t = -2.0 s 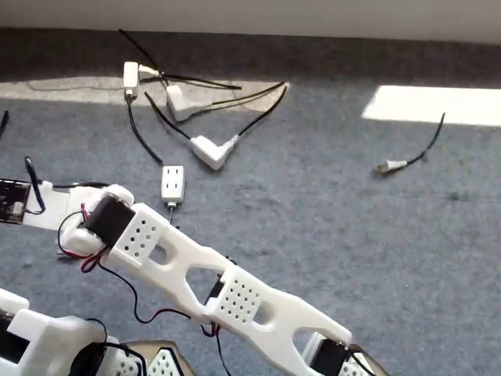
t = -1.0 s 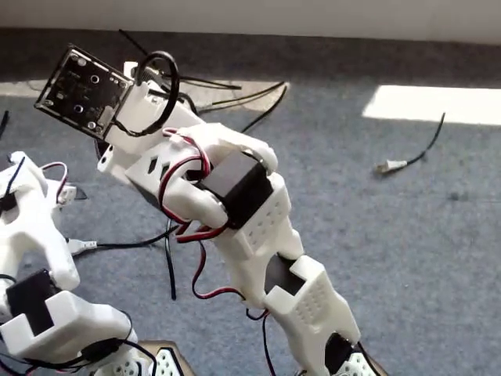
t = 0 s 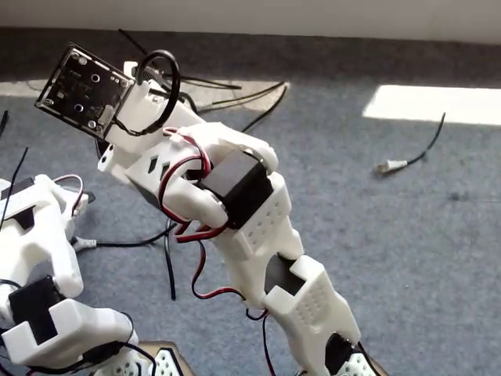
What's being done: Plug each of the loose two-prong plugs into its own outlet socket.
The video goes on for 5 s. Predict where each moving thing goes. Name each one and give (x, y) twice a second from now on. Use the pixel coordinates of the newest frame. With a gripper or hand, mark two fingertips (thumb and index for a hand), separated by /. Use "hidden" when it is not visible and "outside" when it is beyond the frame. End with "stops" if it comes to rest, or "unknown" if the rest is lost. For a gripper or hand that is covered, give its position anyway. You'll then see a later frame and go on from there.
white two-prong plug with black cord: (80, 245) (69, 248) (70, 248) (72, 260) (64, 258) (59, 206) (55, 142) (63, 93) (120, 107) hidden hidden
left gripper: (52, 213)/(95, 197) (47, 237)/(85, 211) (57, 250)/(85, 230) (63, 264)/(85, 250) (59, 259)/(75, 251) (52, 206)/(68, 201) (46, 143)/(63, 139) (52, 95)/(71, 91) (110, 107)/(133, 100) (136, 126)/(158, 121) (163, 144)/(182, 142)
right gripper: (145, 67)/(161, 70) (145, 67)/(161, 70) (145, 67)/(161, 70) (145, 67)/(161, 70) (145, 67)/(161, 70) (166, 61)/(182, 63) (193, 53)/(208, 54) (223, 43)/(237, 44) (267, 26)/(276, 29) (232, 61)/(244, 61) (197, 96)/(212, 93)

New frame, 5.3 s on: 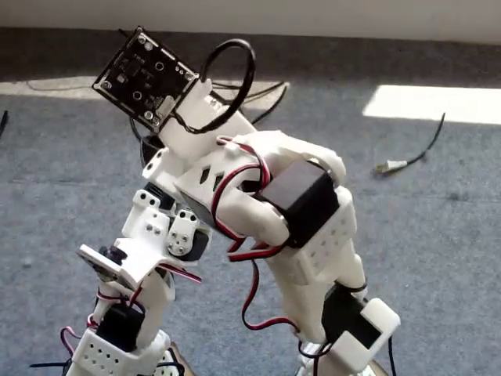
white two-prong plug with black cord: hidden hidden (214, 170) (209, 167) (194, 158) (174, 145) (173, 147) (157, 141) (160, 155) (167, 169) (166, 164)
left gripper: (179, 155)/(197, 155) (189, 151)/(207, 154) (205, 156)/(223, 160) (203, 155)/(220, 160) (187, 148)/(204, 152) (167, 141)/(182, 141) (167, 145)/(183, 146) (155, 141)/(169, 147) (160, 149)/(169, 162) (164, 163)/(170, 175) (164, 157)/(169, 170)
right gripper: (176, 117)/(193, 112) (196, 149)/(214, 138) (213, 156)/(230, 148) (210, 155)/(229, 148) (263, 132)/(283, 127) (356, 98)/(376, 96) (330, 169)/(347, 167) (319, 219)/(335, 216) stops

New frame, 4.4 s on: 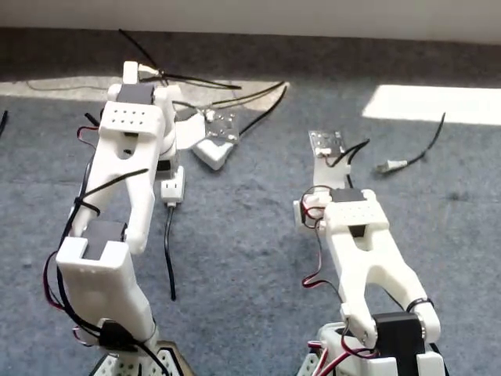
white two-prong plug with black cord: (167, 170) (166, 165) (165, 160) (166, 164) (167, 168) (172, 173) (179, 176) (179, 175) (179, 175) (176, 173) (171, 170)
white outlet socket with black cord: (172, 187) (172, 187) (171, 189) (172, 189) (173, 189) (176, 190) (182, 193) (181, 194) stops
left gripper: (164, 164)/(171, 175) (164, 158)/(169, 171) (164, 153)/(168, 164) (164, 156)/(169, 168) (165, 160)/(170, 172) (169, 165)/(174, 177) (177, 168)/(181, 181) (173, 150)/(179, 172) (121, 104)/(143, 120) (55, 91)/(80, 102) (0, 106)/(14, 125)
right gripper: (317, 221)/(333, 219) (317, 221)/(333, 219) (317, 221)/(333, 219) (317, 221)/(333, 219) (317, 221)/(333, 219) (317, 221)/(333, 219) (317, 221)/(333, 219) (317, 221)/(333, 219) (304, 219)/(322, 214) (249, 213)/(271, 204) (171, 205)/(197, 191)

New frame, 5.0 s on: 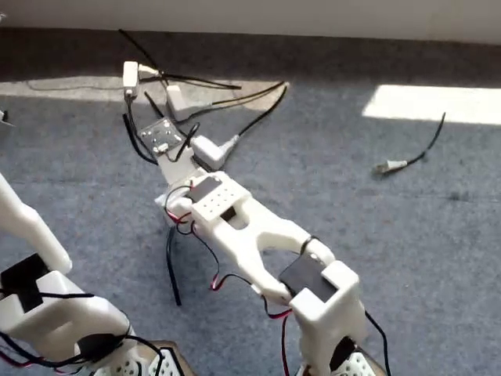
white two-prong plug with black cord: (171, 170) (139, 179) (137, 178) (134, 141) (147, 82) (168, 46) (208, 8) (270, 23) (279, 67) stops
white outlet socket with black cord: (178, 196) (167, 192) (165, 188) (163, 149) (176, 88) (202, 55) (247, 18) (297, 33) (295, 75) stops
right gripper: (171, 205)/(197, 191) (159, 200)/(180, 189) (157, 193)/(175, 185) (154, 156)/(173, 148) (167, 95)/(186, 88) (192, 62)/(213, 56) (235, 27)/(258, 22) (287, 40)/(307, 38) (287, 78)/(308, 77) (352, 55)/(384, 56) (410, 86)/(439, 91)
human hand: outside outside outside outside outside outside outside (278, 356)/(267, 374) (285, 342)/(266, 372) outside outside

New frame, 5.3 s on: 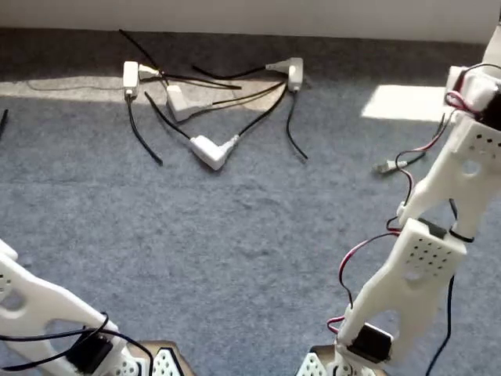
white outlet socket with black cord: hidden hidden (0, 161) (0, 172) (19, 185) (96, 182) (177, 187) (216, 216) (254, 246) (250, 236) (250, 233)
left gripper: outside outside outside outside (20, 179)/(41, 196) (87, 171)/(105, 191) (169, 175)/(183, 198) (207, 204)/(219, 228) (246, 233)/(255, 258) (207, 205)/(226, 232) (140, 166)/(171, 180)
right gripper: (457, 85)/(485, 92) (474, 53)/(499, 61) (454, 51)/(481, 56) (448, 58)/(476, 64) (469, 49)/(490, 52) outside outside outside (485, 157)/(499, 164) (470, 153)/(490, 161) (429, 151)/(452, 159)

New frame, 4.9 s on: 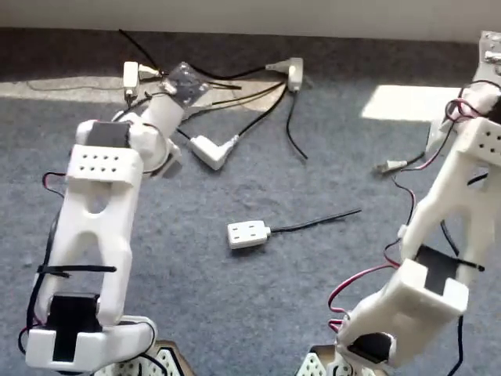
white two-prong plug with black cord: (393, 166) (393, 166) (380, 159) (332, 130) (284, 102) (210, 147) (132, 204) (122, 213) stops
left gripper: (143, 161)/(172, 175) (122, 198)/(160, 209) (94, 222)/(138, 229) (50, 210)/(87, 210) (6, 197)/(36, 191) outside outside outside (70, 208)/(110, 203) (83, 210)/(121, 205) (103, 213)/(137, 208)
right gripper: (433, 150)/(456, 158) (403, 151)/(426, 162) (369, 146)/(391, 157) (323, 123)/(342, 129) (278, 99)/(292, 101) (204, 148)/(218, 145) (126, 207)/(140, 200) (114, 201)/(136, 190) (194, 137)/(218, 130) (237, 119)/(262, 114) (243, 133)/(267, 128)

